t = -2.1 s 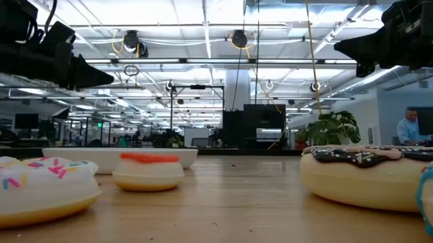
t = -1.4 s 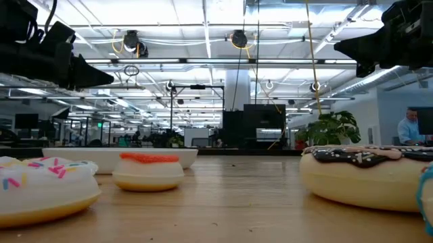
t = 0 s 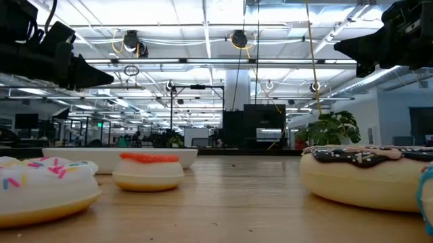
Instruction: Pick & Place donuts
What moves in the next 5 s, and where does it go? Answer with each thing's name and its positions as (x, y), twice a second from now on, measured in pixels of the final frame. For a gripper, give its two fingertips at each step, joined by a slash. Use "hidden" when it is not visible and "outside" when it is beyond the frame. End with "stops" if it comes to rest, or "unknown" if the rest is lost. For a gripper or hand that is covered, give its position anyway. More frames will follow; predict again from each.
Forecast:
robot's left gripper: (115, 81)/(115, 80) (115, 81)/(115, 80) (115, 81)/(115, 80) (115, 80)/(116, 79) (115, 79)/(116, 77) (116, 77)/(115, 76) (116, 47)/(115, 44) (113, 37)/(113, 35) stops
robot's right gripper: (338, 62)/(338, 62) (338, 62)/(338, 62) (338, 62)/(338, 62) (338, 62)/(338, 62) (338, 70)/(338, 70) (341, 55)/(341, 55) (352, 38)/(352, 38) outside outside outside outside

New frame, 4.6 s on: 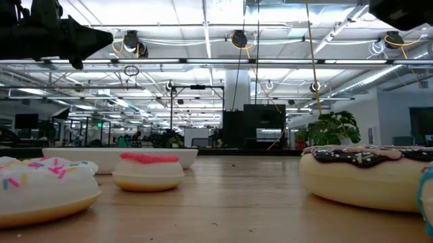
pink frosted donut: hidden hidden hidden hidden hidden hidden hidden (342, 41) (344, 90) (362, 139) (376, 148)
robot's right gripper: outside outside outside outside outside outside (387, 14)/(385, 16) (357, 31)/(356, 31) (332, 118)/(331, 118) (360, 161)/(359, 161) (368, 165)/(362, 164)

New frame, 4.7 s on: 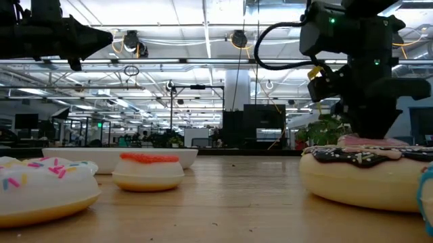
pink frosted donut: (373, 150) (378, 146) (383, 142) (384, 136) (386, 129) (387, 125) (386, 124) (383, 122) (372, 114) (360, 108) (383, 117)
robot's left gripper: (114, 39)/(114, 36) (114, 39)/(114, 36) (114, 39)/(114, 36) (114, 40)/(114, 37) (115, 42)/(115, 40) (114, 41)/(114, 39) (120, 45)/(119, 43) (194, 49)/(193, 47) (263, 61)/(264, 60) (336, 56)/(339, 54) (351, 80)/(355, 80)
robot's right gripper: (360, 164)/(359, 164) (380, 167)/(368, 164) (366, 149)/(350, 145) (390, 149)/(359, 147) (389, 136)/(352, 138) (374, 139)/(368, 139) (374, 137)/(346, 136) (371, 138)/(342, 136) (353, 118)/(334, 121) (344, 118)/(332, 122) (367, 130)/(350, 136)

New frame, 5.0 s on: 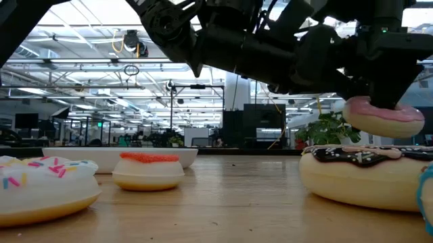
pink frosted donut: (383, 117) (375, 113) (390, 156) stops
robot's left gripper: (351, 80)/(355, 80) (358, 104)/(361, 103) (361, 108)/(365, 108) (288, 27)/(289, 27) (189, 25)/(189, 25) (177, 47)/(177, 47) (177, 48)/(178, 47) (177, 51)/(177, 51) stops
robot's right gripper: (367, 130)/(350, 136) (352, 127)/(334, 134) (362, 136)/(340, 135) (371, 82)/(350, 97) (361, 57)/(338, 78) (359, 42)/(326, 78) (355, 49)/(312, 81) (326, 18)/(278, 49) (341, 117)/(287, 116) (360, 164)/(295, 153) (367, 190)/(306, 174)

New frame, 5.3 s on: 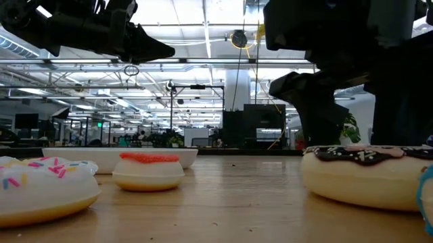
pink frosted donut: (390, 156) hidden (390, 156) (390, 156) (390, 156) (390, 156) (390, 156) (384, 148) (371, 156) stops
chocolate sprinkled donut: (380, 177) (360, 118) (332, 21) (346, 24) (351, 57) (356, 91) (361, 141) hidden (340, 139) (333, 145) (333, 147)
beige plate: hidden (380, 163) (380, 163) (380, 163) (380, 163) (380, 163) (380, 163) (378, 153) (366, 163) stops
robot's right gripper: (369, 202)/(315, 187) (315, 111)/(312, 112) (315, 30)/(314, 32) (335, 39)/(334, 41) (340, 56)/(339, 57) (348, 98)/(347, 98) (357, 152)/(356, 151) (353, 160)/(352, 160) (332, 145)/(331, 145) (327, 155)/(327, 155) (337, 155)/(329, 153)

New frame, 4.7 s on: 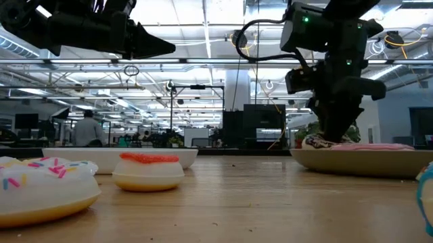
chocolate sprinkled donut: (330, 147) (335, 147) (339, 148) stops
robot's left gripper: (178, 48)/(178, 47) (178, 48)/(178, 47) (177, 48)/(178, 48) (177, 48)/(178, 48) (177, 47)/(177, 47) (178, 41)/(177, 40) stops
robot's right gripper: (324, 155)/(322, 154) (333, 140)/(323, 139) (322, 62)/(311, 73) (335, 7)/(316, 29) (309, 11)/(309, 11) outside outside outside outside/(380, 29) outside/(393, 156) outside/(403, 235)

